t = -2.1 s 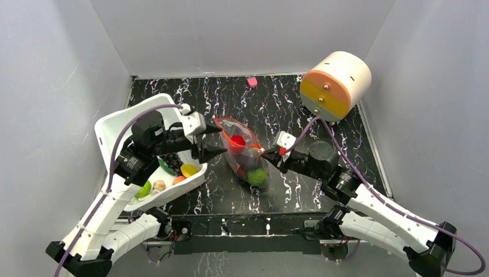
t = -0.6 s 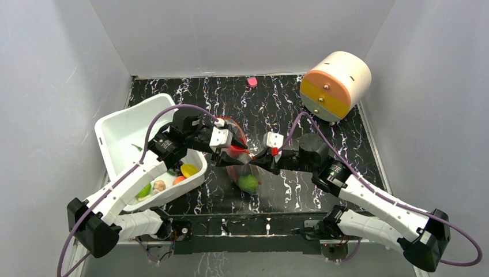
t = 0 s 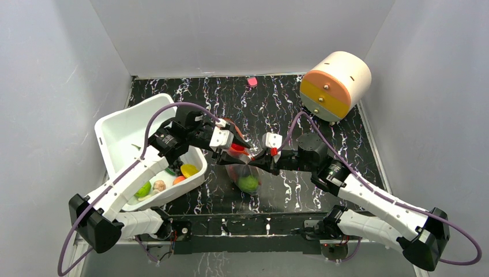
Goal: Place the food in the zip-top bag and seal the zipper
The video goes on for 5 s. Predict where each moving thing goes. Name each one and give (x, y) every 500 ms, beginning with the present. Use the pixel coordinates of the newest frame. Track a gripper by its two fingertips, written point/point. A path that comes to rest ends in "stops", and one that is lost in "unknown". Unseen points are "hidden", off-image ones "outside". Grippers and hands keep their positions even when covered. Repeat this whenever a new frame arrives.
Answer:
clear zip-top bag of toy food with orange zipper: (241, 158) (241, 158) (240, 158) (239, 160) (240, 160) (241, 164) (239, 165) (241, 166) (239, 171) (235, 177) (236, 177)
robot's left gripper: (251, 150)/(247, 163) (252, 153)/(248, 164) (252, 158)/(251, 161) (251, 158)/(251, 158) (251, 154)/(251, 154) (248, 150)/(248, 151) (245, 151)/(245, 151) (240, 153)/(240, 154) (235, 157)/(235, 157) (233, 162)/(233, 163) (236, 161)/(236, 162)
robot's right gripper: (247, 162)/(247, 162) (246, 162)/(246, 162) (246, 162)/(246, 162) (247, 160)/(248, 157) (247, 155)/(247, 155) (250, 152)/(250, 152) (256, 149)/(256, 149) (263, 144)/(263, 144) (269, 140)/(269, 140) (270, 143)/(274, 138) (252, 164)/(255, 152)

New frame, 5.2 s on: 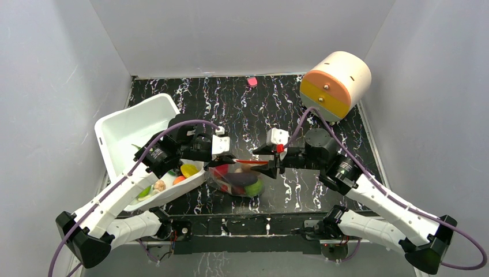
clear zip-top bag of toy food with orange zipper: (236, 177) (238, 176) (240, 175) (245, 170) (254, 168) (257, 168) (259, 167) (256, 161) (254, 153) (254, 146) (254, 143)
robot's left gripper: (237, 161)/(237, 162) (238, 161)/(238, 161) (237, 160)/(237, 161) (232, 160)/(232, 161) (228, 163)/(228, 164) (227, 162)/(227, 162) (229, 165)/(229, 166) (224, 140)/(230, 166) (214, 136)/(227, 158) (205, 134)/(224, 149) (198, 130)/(219, 139)
robot's right gripper: (250, 166)/(252, 154) (250, 163)/(250, 159) (254, 153)/(254, 153) (265, 147)/(265, 147) (277, 142)/(277, 142) (286, 140)/(286, 140) (280, 149)/(280, 149) (272, 144)/(272, 144) (265, 131)/(265, 131) (266, 126)/(267, 126) (261, 128)/(280, 118)

